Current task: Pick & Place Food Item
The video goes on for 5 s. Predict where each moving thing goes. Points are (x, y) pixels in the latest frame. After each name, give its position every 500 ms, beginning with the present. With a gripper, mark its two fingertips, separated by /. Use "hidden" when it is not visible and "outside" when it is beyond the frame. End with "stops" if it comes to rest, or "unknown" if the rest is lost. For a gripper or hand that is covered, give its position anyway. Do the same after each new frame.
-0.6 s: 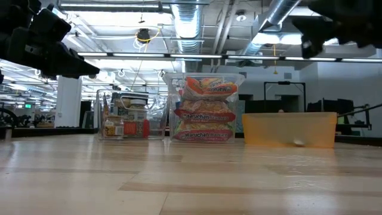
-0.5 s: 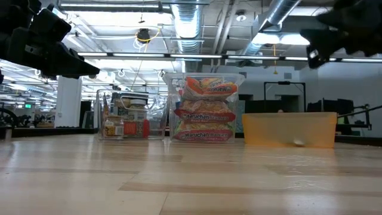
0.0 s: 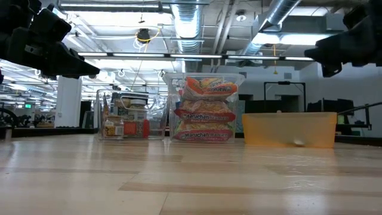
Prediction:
robot's right gripper: (317, 45)/(307, 53) (309, 45)/(302, 52) stops

